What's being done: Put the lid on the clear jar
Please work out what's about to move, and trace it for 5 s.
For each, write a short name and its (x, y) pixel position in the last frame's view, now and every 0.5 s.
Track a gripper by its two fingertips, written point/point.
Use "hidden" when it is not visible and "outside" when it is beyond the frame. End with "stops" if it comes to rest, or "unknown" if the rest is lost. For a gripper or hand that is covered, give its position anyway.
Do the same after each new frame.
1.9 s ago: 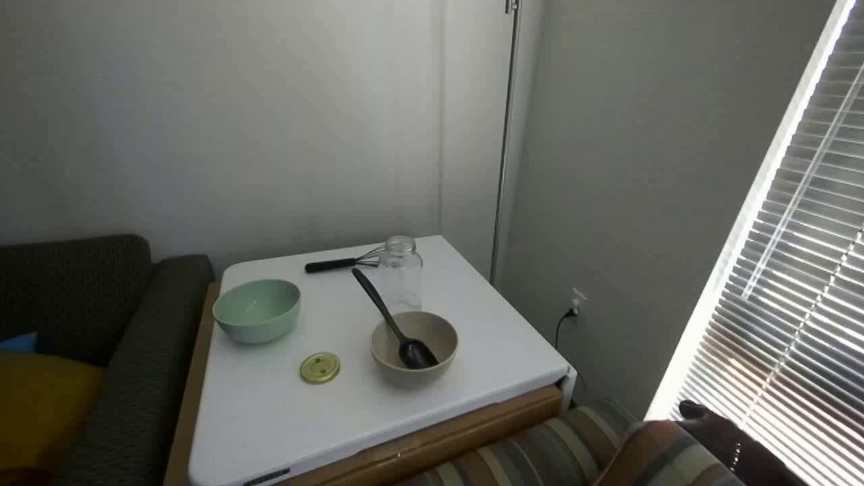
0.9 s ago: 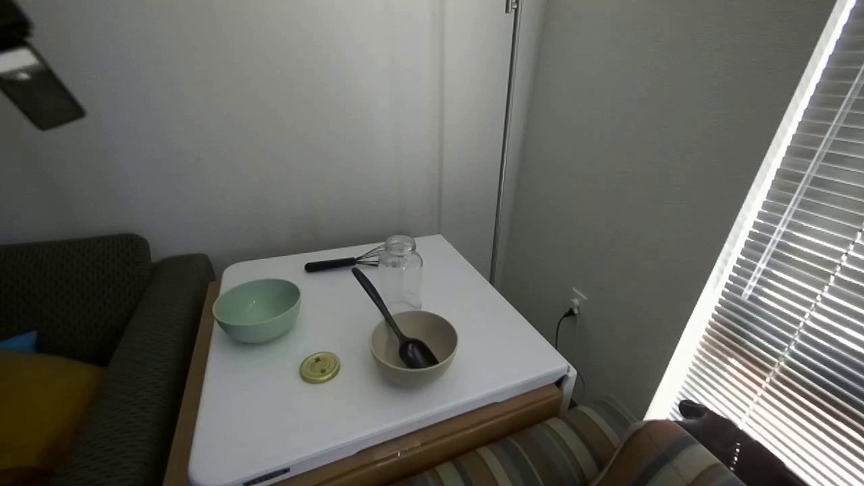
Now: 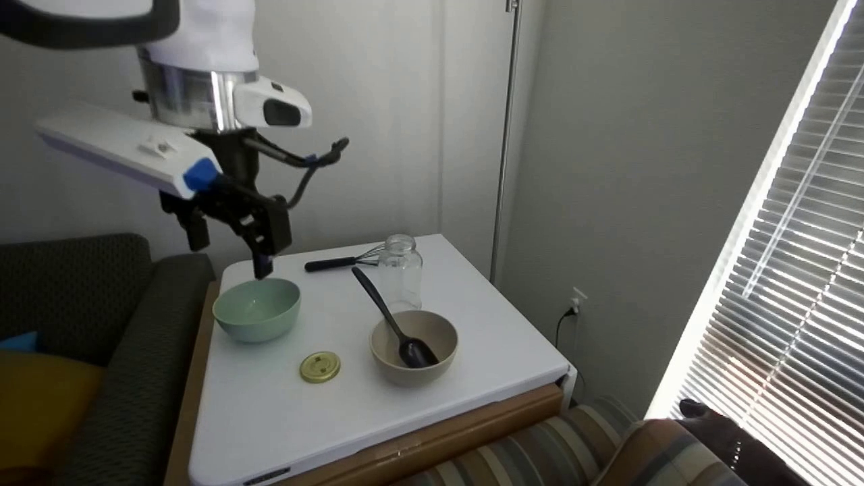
gripper: (266, 270)/(206, 248) (290, 285)/(236, 265) (310, 324)/(271, 298) (338, 368)/(305, 341) (349, 372)/(318, 346) (349, 375)/(317, 355) (326, 377)/(297, 355) (325, 379)/(297, 355) (330, 379)/(302, 354) (347, 382)/(319, 355) (343, 379)/(322, 358)

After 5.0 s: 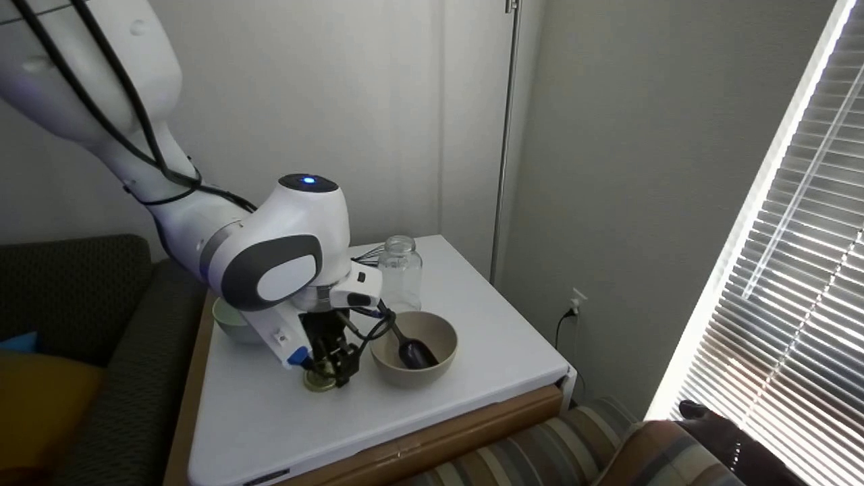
gold jar lid: (321, 377) (295, 373) (298, 303) (326, 235) (363, 192) (386, 190) (398, 213) (395, 222) (394, 231) (398, 237) (398, 240)
gripper: (343, 379)/(322, 358) (318, 377)/(295, 358) (313, 312)/(282, 303) (351, 226)/(319, 220) (385, 188)/(355, 181) (408, 186)/(380, 178) (418, 215)/(394, 204) (417, 227)/(398, 212) (411, 236)/(394, 221) (418, 247)/(401, 232) (416, 248)/(399, 232)

